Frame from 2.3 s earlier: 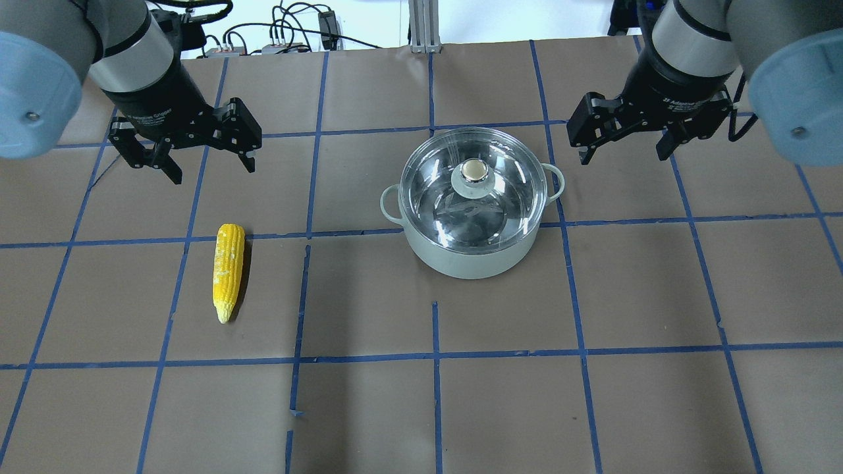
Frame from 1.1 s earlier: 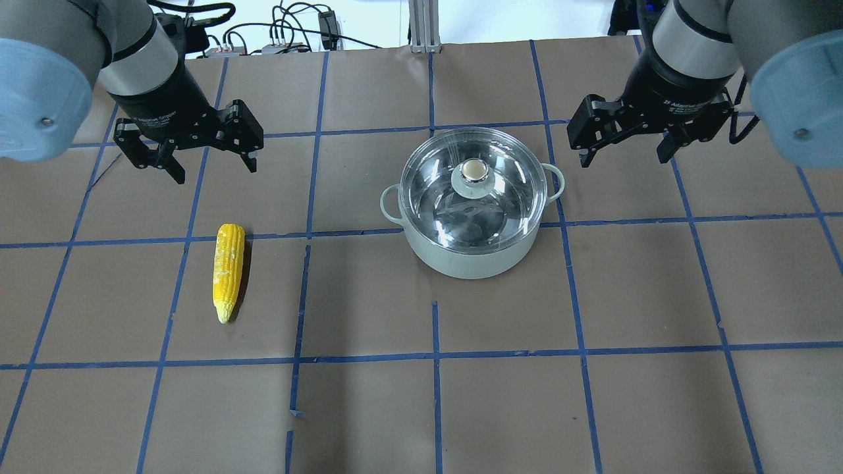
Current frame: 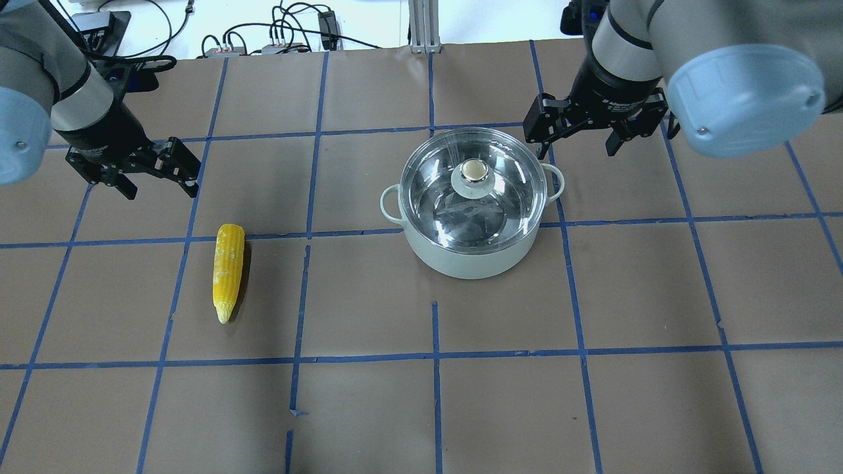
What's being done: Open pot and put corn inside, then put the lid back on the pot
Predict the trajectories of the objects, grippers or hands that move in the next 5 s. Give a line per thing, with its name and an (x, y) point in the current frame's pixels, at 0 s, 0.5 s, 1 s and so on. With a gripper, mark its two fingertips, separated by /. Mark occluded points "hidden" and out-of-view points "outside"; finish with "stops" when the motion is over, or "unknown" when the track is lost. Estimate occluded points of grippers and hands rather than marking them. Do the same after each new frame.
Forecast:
yellow corn cob: (228, 271) (228, 271) (228, 271) (228, 271) (228, 271) (228, 271) (228, 271) (228, 271) (228, 271) (227, 270) (211, 254)
robot's left gripper: (135, 196)/(192, 194) (148, 207)/(201, 204) (169, 227)/(220, 220) (187, 240)/(235, 231) (203, 259)/(248, 250) (204, 259)/(250, 251) (198, 252)/(244, 244) (199, 256)/(245, 248) (205, 258)/(248, 251) (218, 257)/(240, 253) (211, 241)/(225, 239)
robot's right gripper: (538, 152)/(603, 151) (510, 150)/(570, 150) (483, 164)/(543, 164) (468, 170)/(527, 174) (446, 167)/(503, 168) (443, 167)/(497, 165) (444, 171)/(497, 166) (446, 173)/(496, 167) (454, 181)/(493, 176) (458, 179)/(489, 175) (458, 175)/(492, 171)

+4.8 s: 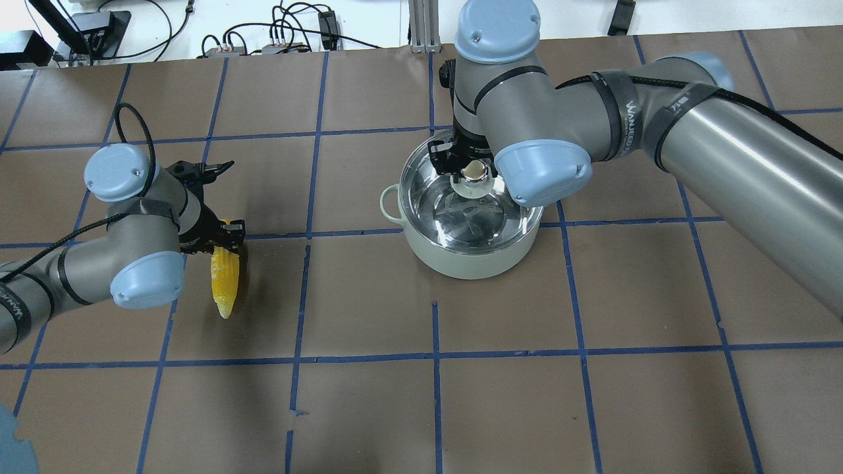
yellow corn cob: (225, 267) (197, 233) (219, 212) (242, 212) (276, 215) (339, 214) (413, 195) (456, 179) (472, 181) (476, 189) (481, 196)
glass pot lid with knob: (473, 190) (475, 187) (481, 182) (537, 169) (609, 183) (642, 192) (641, 191) (629, 188) (623, 187) stops
robot's left gripper: (217, 252)/(235, 249) (188, 215)/(201, 213) (216, 191)/(229, 188) (237, 190)/(250, 187) (258, 194)/(271, 191) (325, 192)/(338, 188) (396, 172)/(409, 167) (442, 156)/(454, 151) (455, 160)/(467, 157) (462, 163)/(474, 160) (446, 165)/(490, 155)
robot's right gripper: (456, 177)/(493, 172) (461, 174)/(490, 170) (466, 165)/(495, 161) (518, 146)/(553, 142) (614, 147)/(653, 146) (630, 170)/(672, 169) (630, 164)/(671, 163) (618, 161)/(657, 160) (602, 165)/(641, 162) (605, 165)/(645, 160) (606, 163)/(646, 158)

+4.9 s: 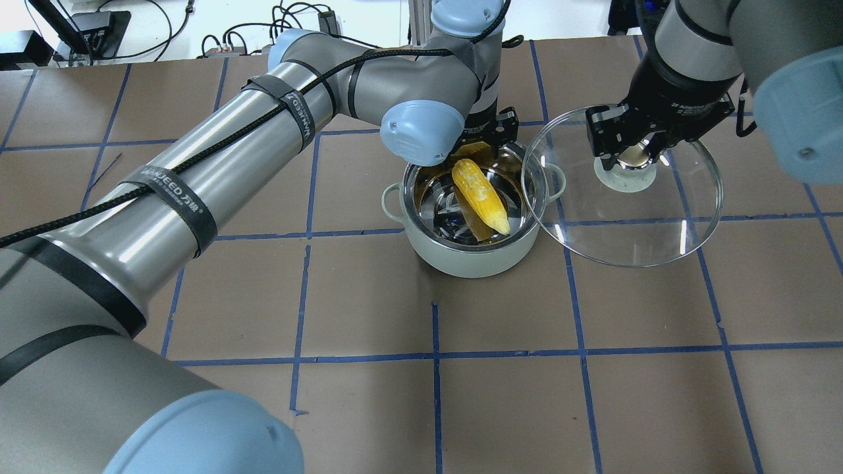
glass pot lid with knob: (623, 186) (619, 187) (601, 187) (544, 182) (513, 180) (496, 181) (482, 184) (477, 187) stops
robot's left gripper: (448, 165)/(487, 156) (428, 158)/(479, 150) (328, 152)/(384, 147) (212, 187)/(271, 173) (176, 191)/(236, 177) (166, 183)/(227, 169) (153, 169)/(217, 155) (157, 172)/(220, 157) (167, 180)/(229, 165) (184, 189)/(246, 173) (197, 182)/(258, 167)
robot's right gripper: (607, 163)/(646, 158) (603, 164)/(643, 159) (588, 166)/(627, 161) (523, 165)/(558, 162) (498, 156)/(530, 153) (474, 162)/(505, 160) (470, 164)/(500, 162) (462, 170)/(492, 168) stops

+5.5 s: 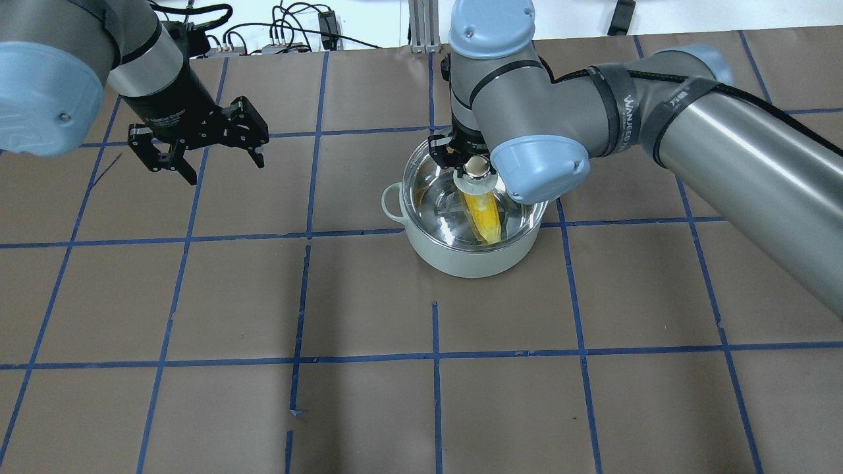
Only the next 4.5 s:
robot's right gripper: (462, 171)/(491, 169) (462, 171)/(492, 169) (457, 170)/(497, 167) (455, 154)/(506, 150) (503, 134)/(564, 132) (567, 132)/(637, 135) (584, 129)/(656, 133) (585, 140)/(657, 144) (588, 145)/(661, 148) (591, 144)/(663, 147)

